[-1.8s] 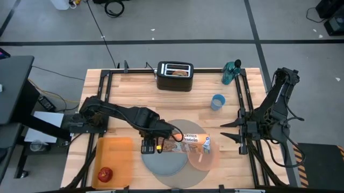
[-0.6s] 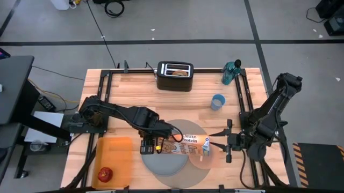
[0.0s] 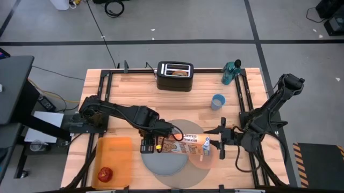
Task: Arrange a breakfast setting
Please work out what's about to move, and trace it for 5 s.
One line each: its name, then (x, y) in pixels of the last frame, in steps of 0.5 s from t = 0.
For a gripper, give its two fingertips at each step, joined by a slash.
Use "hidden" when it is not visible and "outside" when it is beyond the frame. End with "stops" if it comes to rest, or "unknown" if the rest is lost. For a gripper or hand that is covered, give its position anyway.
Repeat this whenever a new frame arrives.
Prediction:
orange Cheerios cereal bag: (180, 144) (180, 143) (180, 142) (180, 139) (180, 136) (179, 136) (178, 137) (177, 138) stops
robot's left gripper: (150, 133)/(150, 142) (150, 133)/(150, 141) (151, 131)/(151, 140) (157, 129)/(156, 140) (158, 129)/(156, 141) (160, 131)/(158, 143) (147, 128)/(147, 140) (139, 122)/(140, 132) (144, 126)/(145, 137) (146, 130)/(147, 142) (151, 128)/(151, 141)
robot's right gripper: (203, 139)/(203, 132) (200, 135)/(200, 134) (200, 135)/(200, 135) (200, 135)/(200, 135) (200, 136)/(200, 136) (201, 138)/(201, 138) stops

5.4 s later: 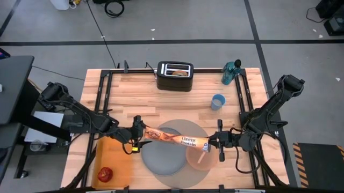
orange Cheerios cereal bag: (177, 140) (177, 139) (177, 140) (177, 141) (180, 142) (184, 142) (186, 141) (187, 140) (189, 140) (190, 140) (191, 140)
robot's left gripper: (152, 129)/(152, 141) (151, 126)/(152, 138) (154, 131)/(153, 143) (153, 131)/(152, 140) (152, 129)/(151, 139) (157, 127)/(156, 137) (159, 124)/(157, 135) (160, 123)/(159, 132) (161, 125)/(160, 133) (165, 124)/(163, 132) (166, 123)/(164, 131)
robot's right gripper: (201, 139)/(201, 139) (201, 140)/(201, 140) (201, 140)/(201, 140) (201, 141)/(201, 141) (204, 148)/(204, 148) (207, 150)/(207, 150) (209, 147)/(209, 147) (212, 142)/(212, 141) (213, 143)/(213, 142) (213, 148)/(213, 148) (214, 149)/(214, 148)

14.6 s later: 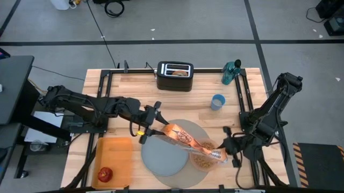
orange Cheerios cereal bag: (193, 143) (192, 144) (192, 140) (193, 141) (192, 142) (189, 142) (186, 142) (183, 142) stops
robot's left gripper: (171, 126)/(168, 135) (171, 126)/(168, 134) (171, 124)/(168, 133) (172, 124)/(168, 133) (170, 125)/(167, 133) (161, 127)/(159, 135) (152, 132)/(152, 139) (152, 132)/(151, 139) (148, 130)/(147, 140) (148, 124)/(147, 135) (176, 126)/(174, 138)
robot's right gripper: (214, 150)/(214, 150) (213, 151)/(213, 151) (214, 147)/(214, 147) (214, 148)/(214, 148) (215, 149)/(215, 148) (215, 146)/(215, 145) (212, 141)/(212, 141) stops

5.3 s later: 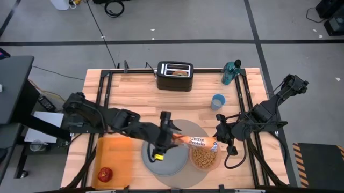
orange Cheerios cereal bag: (183, 141) (183, 141) (183, 141) (182, 142) (182, 142) (182, 142) (181, 142) (182, 137) (184, 128) (186, 119) (174, 110)
robot's left gripper: (181, 130)/(179, 144) (185, 128)/(183, 142) (184, 133)/(182, 147) (182, 131)/(181, 144) (181, 134)/(180, 143) (181, 137)/(180, 139) (180, 138)/(180, 138) (178, 130)/(178, 130) (176, 127)/(176, 127) (166, 121)/(166, 121) (151, 111)/(151, 111)
robot's right gripper: (210, 141)/(210, 141) (210, 141)/(210, 141) (210, 141)/(210, 140) (210, 141)/(210, 140) (210, 141)/(210, 140) (210, 143)/(209, 141) (215, 143)/(213, 137) (224, 129)/(223, 123) stops

